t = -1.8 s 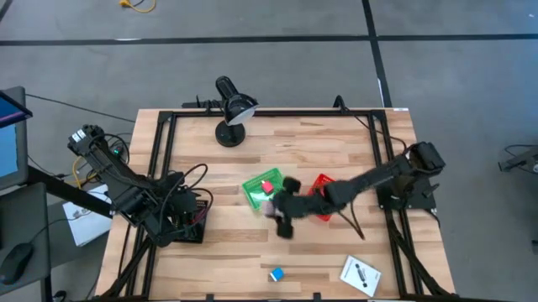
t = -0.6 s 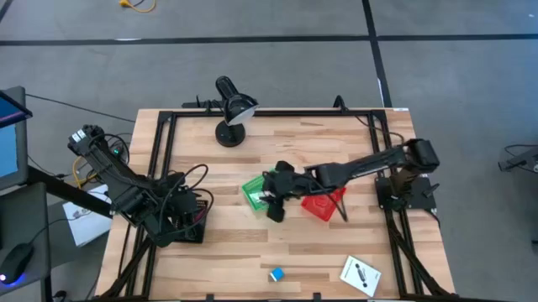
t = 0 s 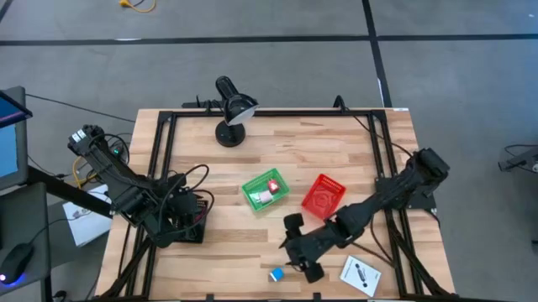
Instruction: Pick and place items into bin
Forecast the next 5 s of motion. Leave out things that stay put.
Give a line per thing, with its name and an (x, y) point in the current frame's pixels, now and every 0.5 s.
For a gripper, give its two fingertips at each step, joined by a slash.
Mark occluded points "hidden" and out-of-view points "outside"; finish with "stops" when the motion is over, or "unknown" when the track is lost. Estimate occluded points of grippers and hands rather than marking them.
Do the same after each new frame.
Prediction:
small blue and white box: (276, 274) (276, 274) (277, 276) (276, 275) (270, 269) (259, 232) (256, 190) hidden hidden hidden (262, 187)
robot's right gripper: (286, 263)/(280, 248) (283, 277)/(276, 263) (281, 282)/(274, 269) (278, 280)/(272, 268) (276, 278)/(272, 270) (253, 233)/(252, 225) (258, 192)/(258, 185) (257, 195)/(258, 183) (277, 216)/(277, 204) (324, 271)/(323, 257) (352, 269)/(353, 265)

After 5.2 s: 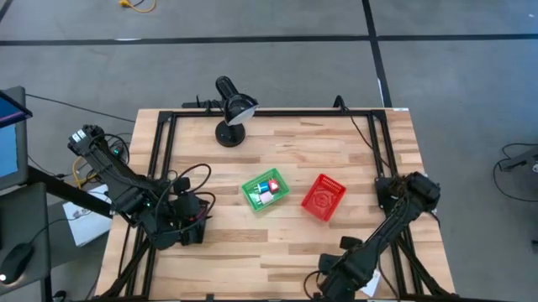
flat white package with pen picture: (361, 275) (361, 275) (350, 269) (323, 253) (296, 237) stops
red plastic basket: (324, 197) (324, 197) (323, 195) (321, 191) (320, 186) stops
robot's left gripper: (210, 204)/(212, 216) (210, 204)/(212, 216) (210, 205)/(212, 216) (211, 203)/(213, 215) (217, 201)/(220, 212) (261, 223)/(264, 234) (268, 227)/(272, 235) (267, 235)/(272, 242) (271, 240)/(276, 247) (273, 234)/(278, 241) (275, 231)/(280, 237)
robot's right gripper: (346, 273)/(346, 273) (365, 261)/(365, 261) (363, 278)/(363, 278) (326, 263)/(326, 263) (288, 235)/(288, 235) (303, 238)/(303, 238) (303, 230)/(303, 230) (303, 240)/(303, 240) (305, 239)/(305, 239) stops

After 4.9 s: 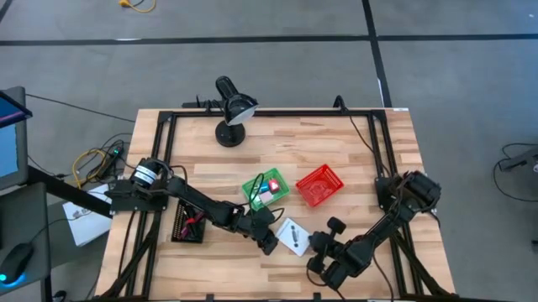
flat white package with pen picture: (294, 237) (291, 239) (290, 243) (297, 246) (301, 247) (301, 247) (299, 245) stops
robot's left gripper: (274, 233)/(279, 239) (275, 234)/(280, 240) (275, 239)/(280, 245) (278, 244)/(281, 251) (281, 239)/(285, 246) (277, 235)/(281, 242) (282, 236)/(286, 242) (282, 236)/(286, 242) (285, 237)/(289, 244) (286, 237)/(290, 243) (282, 238)/(286, 245)
robot's right gripper: (310, 237)/(310, 237) (307, 239)/(307, 239) (300, 241)/(300, 241) (298, 239)/(298, 239) (298, 250)/(299, 248) (320, 246)/(321, 245) (323, 254)/(323, 253) (309, 252)/(309, 252) (304, 249)/(304, 249) stops

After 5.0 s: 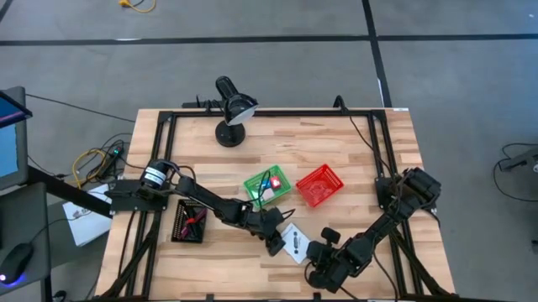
flat white package with pen picture: (296, 243) (297, 241) (298, 240) (297, 241) (296, 241) (294, 241) (285, 239) (290, 221) stops
robot's left gripper: (282, 238)/(286, 245) (281, 237)/(285, 245) (282, 237)/(286, 244) (283, 236)/(286, 244) (283, 236)/(286, 244) (282, 239)/(285, 246) (285, 244)/(288, 251) (289, 245)/(291, 253) (294, 239)/(296, 247) (286, 211)/(290, 220) (286, 213)/(287, 213)
robot's right gripper: (304, 251)/(305, 249) (309, 250)/(309, 250) (309, 245)/(309, 245) (305, 250)/(305, 248) (303, 251)/(304, 245) (299, 248)/(299, 242) (290, 242)/(290, 236) (284, 237)/(285, 231) (308, 241)/(310, 235) (304, 240)/(306, 234) (299, 232)/(301, 226)

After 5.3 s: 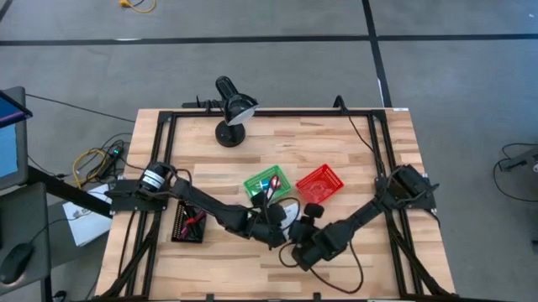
flat white package with pen picture: (290, 221) (299, 240) (298, 239) (297, 237) (298, 240) (299, 243) (300, 247) (303, 245) stops
robot's left gripper: (284, 214)/(284, 214) (281, 217)/(281, 217) (289, 231)/(289, 231) (284, 227)/(284, 227) (287, 229)/(287, 229) (300, 232)/(300, 232) (294, 231)/(294, 231) (286, 239)/(286, 239) (292, 243)/(292, 243) (289, 237)/(289, 237) (289, 237)/(289, 237)
robot's right gripper: (293, 227)/(294, 221) (302, 250)/(304, 243) (301, 246)/(303, 240) (299, 245)/(301, 238) (293, 244)/(294, 238) (298, 258)/(298, 251) (300, 259)/(300, 252) (309, 257)/(310, 250) (309, 252)/(311, 245) (321, 252)/(323, 246) (336, 255)/(338, 246)

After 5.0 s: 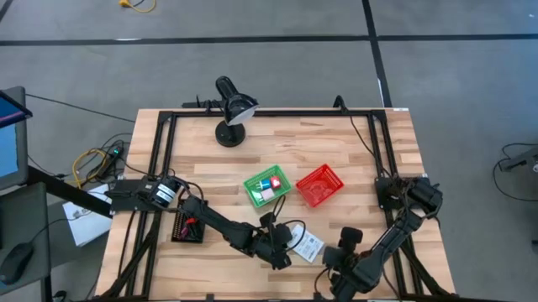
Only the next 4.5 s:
flat white package with pen picture: (305, 243) (305, 243) (305, 242) (303, 238) (303, 239) (311, 214) (323, 188) (322, 183) (316, 188) (315, 190)
robot's left gripper: (289, 237)/(289, 237) (289, 236)/(289, 236) (288, 236)/(288, 236) (288, 235)/(288, 235) (289, 234)/(289, 234) (274, 212)/(274, 212) (255, 210)/(255, 210) (233, 208)/(233, 208) (211, 201)/(211, 201) (206, 196)/(206, 196)
robot's right gripper: (336, 255)/(338, 246) (326, 247)/(326, 235) (323, 248)/(322, 237) (315, 236)/(315, 226) (308, 234)/(307, 227) (309, 224)/(309, 223) (333, 199)/(334, 198) (332, 185)/(333, 185) (322, 197)/(322, 196) (320, 195)/(322, 191)

